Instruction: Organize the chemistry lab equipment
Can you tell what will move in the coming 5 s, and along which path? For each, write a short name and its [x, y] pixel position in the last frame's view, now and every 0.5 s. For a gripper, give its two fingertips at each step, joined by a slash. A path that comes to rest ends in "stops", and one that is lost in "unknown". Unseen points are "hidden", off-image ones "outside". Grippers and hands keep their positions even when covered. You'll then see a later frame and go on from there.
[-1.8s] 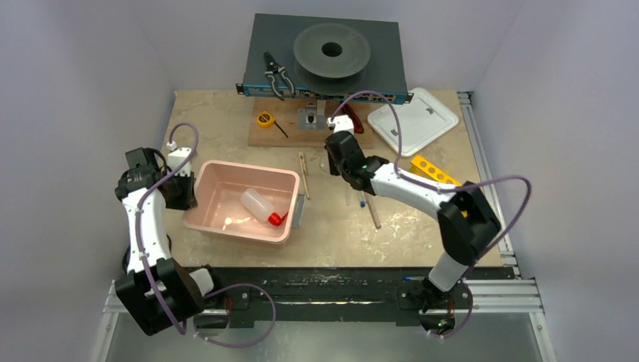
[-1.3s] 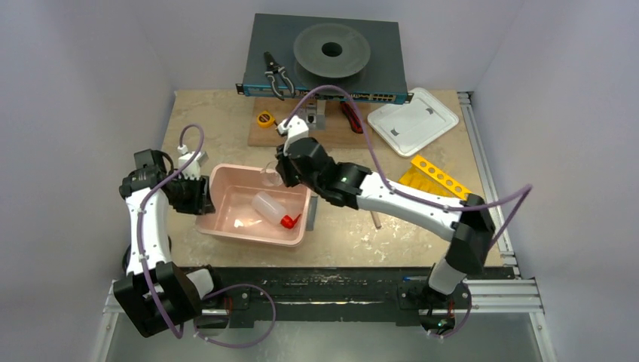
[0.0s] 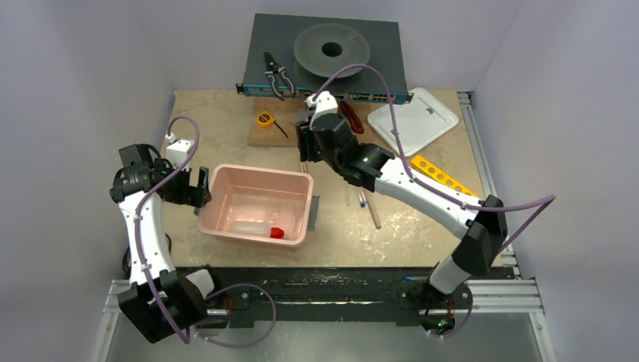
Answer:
pink plastic bin: [257, 205] [251, 207] [247, 208] [247, 208] [253, 209] [261, 210] [264, 210] [266, 211] stops
wash bottle with red cap: [257, 230] [253, 232] [249, 234] [249, 234] [254, 235] [261, 236] [263, 236] [265, 237] [268, 237] stops
small clear glass flask: [262, 211] [258, 211] [253, 211] [239, 211] [243, 211] [255, 214] [258, 214] [260, 213] [257, 213] [264, 214] [271, 213]
wooden test tube clamp: [304, 175] hidden hidden [321, 180] [320, 143] [280, 198] [281, 215] [291, 223] [292, 225] stops
robot's left gripper: [181, 190]/[210, 197] [181, 202]/[206, 208] [175, 205]/[202, 212] [180, 209]/[206, 215] [196, 210]/[219, 215] [201, 205]/[225, 213] [196, 203]/[221, 209] [195, 201]/[219, 208] [208, 206]/[228, 215] stops
robot's right gripper: [299, 144]/[315, 139] [309, 174]/[326, 169] [304, 178]/[314, 175] [319, 182]/[320, 181] [321, 157]/[323, 157] [281, 211]/[282, 210] [283, 224]/[290, 210] [316, 165]/[324, 160] [352, 174]/[365, 173] [363, 200]/[373, 200] [367, 205]/[376, 206]

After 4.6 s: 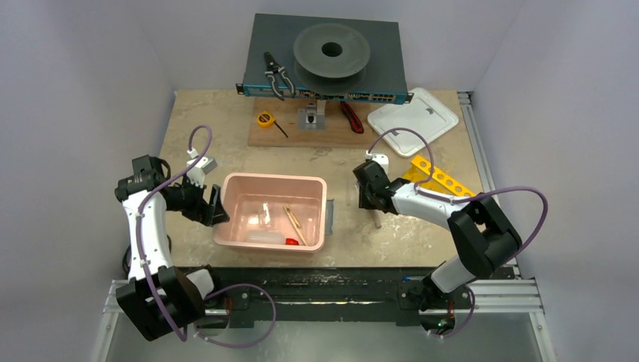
long beige tube: [372, 209] hidden [375, 200] [318, 198] [274, 201] [278, 217] [282, 228] stops
blue-capped test tube: hidden hidden [364, 191] hidden hidden hidden [364, 191] [364, 191] [364, 191] hidden [308, 166]
robot's left gripper: [211, 208]/[229, 217] [211, 209]/[229, 218] [210, 209]/[228, 218] [210, 207]/[228, 217] [205, 204]/[227, 214] [192, 197]/[218, 204] stops
robot's right gripper: [364, 202]/[373, 202] [366, 209]/[377, 209] [374, 200]/[376, 201] [296, 175]/[298, 174] [283, 209]/[286, 206] [288, 197]/[299, 187] [360, 176]/[370, 175] [360, 186]/[369, 186] [361, 189]/[367, 189] [363, 191]/[365, 191] [357, 159]/[359, 159]

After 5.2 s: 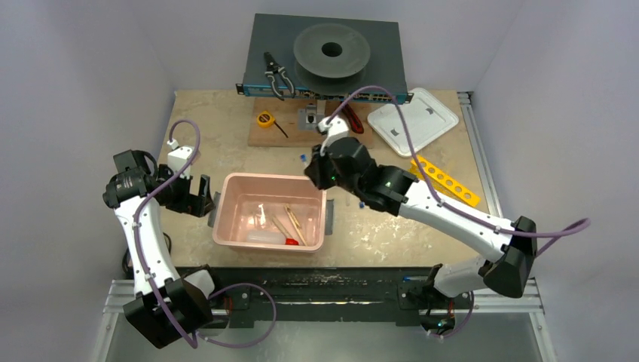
blue-capped test tube: [308, 166] hidden [285, 219] [285, 219] [285, 219] [285, 219] [285, 219] hidden hidden [285, 219] [285, 219]
blue-capped test tube: [360, 196] hidden [360, 196] [360, 196] [360, 196] [360, 196] [275, 194] hidden hidden [266, 230] [266, 230]
robot's left gripper: [187, 197]/[215, 206] [188, 198]/[215, 206] [187, 198]/[215, 206] [186, 198]/[214, 205] [185, 197]/[213, 205] [185, 198]/[213, 205] [186, 195]/[214, 203] [174, 187]/[205, 192] [177, 190]/[207, 196] [181, 196]/[210, 201] [178, 197]/[208, 203]
robot's right gripper: [309, 169]/[311, 168] [277, 224]/[282, 219] [312, 176]/[324, 172] [358, 193]/[375, 193] [358, 195]/[369, 195] [363, 196]/[365, 196] [304, 173]/[306, 172] [269, 230]/[273, 225] [283, 188]/[296, 180] [345, 187]/[358, 185] [347, 195]/[354, 195]

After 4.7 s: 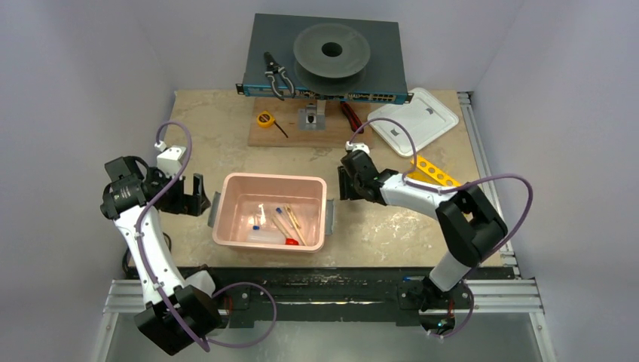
clear glass tube: [347, 195] hidden hidden hidden [272, 220] stops
robot's left gripper: [180, 197]/[209, 202] [178, 200]/[207, 206] [187, 205]/[215, 213] stops
robot's right gripper: [343, 193]/[356, 192] [349, 193]/[351, 193] [346, 174]/[347, 174] [300, 194]/[301, 193] [302, 201]/[312, 187] [367, 156]/[387, 155] [400, 133]/[417, 140] [424, 119]/[439, 131] [422, 134]/[433, 144] [423, 141]/[432, 149] [428, 144]/[431, 146]

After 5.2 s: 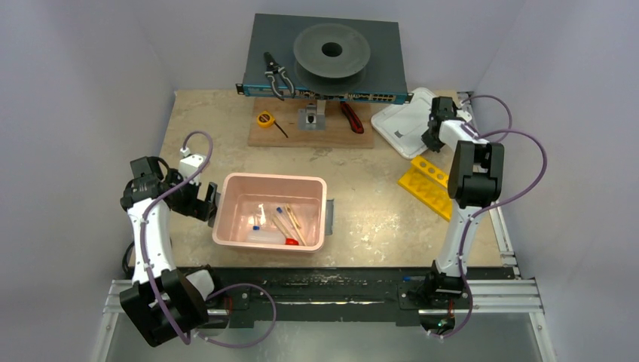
pink plastic bin: [271, 212] [271, 212] [271, 212] [271, 212] [274, 212] [282, 213] [291, 214] stops
wash bottle with red cap: [272, 238] [272, 238] [272, 238] [272, 238] [275, 239] [282, 240] [291, 240] stops
small clear glass flask: [261, 215] [261, 215] [261, 215] [261, 215] [264, 215] [269, 216] [278, 216] stops
wooden test tube clamp: [296, 226] [296, 226] [296, 226] [296, 226] [299, 226] [305, 226] [313, 226] [313, 226] [313, 226] [313, 226] hidden
long beige tube: [282, 228] [282, 228] [282, 228] [282, 228] [285, 228] [291, 228] [299, 228] [299, 228] [299, 228] [299, 228] hidden
blue-capped test tube: [285, 219] [285, 219] [285, 219] [285, 219] [288, 219] [293, 220] [302, 220] [302, 220] [302, 220] [302, 220] hidden
blue-capped test tube: [266, 230] [266, 230] [266, 230] [266, 230] [269, 231] [276, 232] [285, 233] stops
clear glass tube: [272, 220] [272, 220] [272, 220] [272, 220] [275, 220] [281, 221] [290, 221] [290, 221] [290, 221] [290, 221] hidden
white plastic lid: [415, 122] [417, 122] [425, 108] [438, 95] [456, 96] [466, 114] [447, 128] [401, 116] [343, 129] [314, 160] [305, 173]
robot's left gripper: [190, 200]/[216, 211] [190, 199]/[217, 210] [189, 199]/[216, 211] [189, 202]/[216, 215] [192, 204]/[218, 219] [203, 204]/[227, 221] [213, 203]/[236, 221] [209, 185]/[233, 206] [212, 144]/[236, 169] [227, 119]/[243, 141] [234, 131]/[248, 147]
robot's right gripper: [430, 147]/[431, 148] [437, 140]/[437, 141] [449, 121]/[450, 122] [459, 113]/[460, 114] [479, 119]/[480, 120] [488, 140]/[489, 141] [476, 152]/[477, 153] [446, 129]/[448, 130] [397, 126]/[398, 125] [362, 138]/[363, 136] [348, 143]/[349, 141]

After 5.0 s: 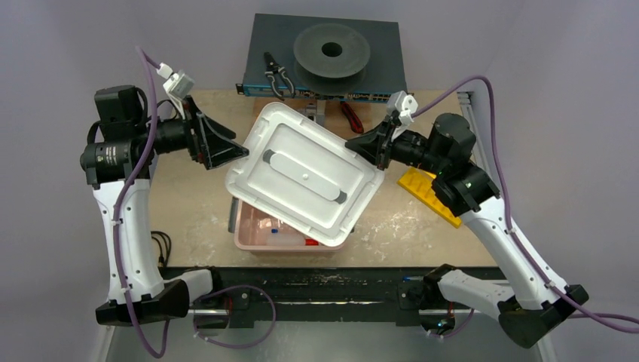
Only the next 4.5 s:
white plastic lid: [305, 174] [292, 176] [277, 173] [260, 185] [270, 208] [285, 213] [285, 205] [288, 195] [295, 184] [301, 162]
robot's left gripper: [235, 132]/[248, 148] [249, 155]/[251, 159] [242, 158]/[244, 162] [230, 189]/[231, 194] [247, 227]/[247, 228] [255, 238]/[256, 239] [255, 226]/[255, 228] [255, 218]/[256, 222] [237, 189]/[234, 211] [201, 167]/[216, 202]
robot's right gripper: [347, 142]/[348, 141] [328, 147]/[329, 145] [323, 149]/[338, 124] [352, 102]/[375, 95] [335, 122]/[352, 120] [327, 146]/[336, 145] [327, 159]/[332, 160] [323, 162]/[323, 163] [328, 155]/[328, 157] [336, 140]/[336, 141]

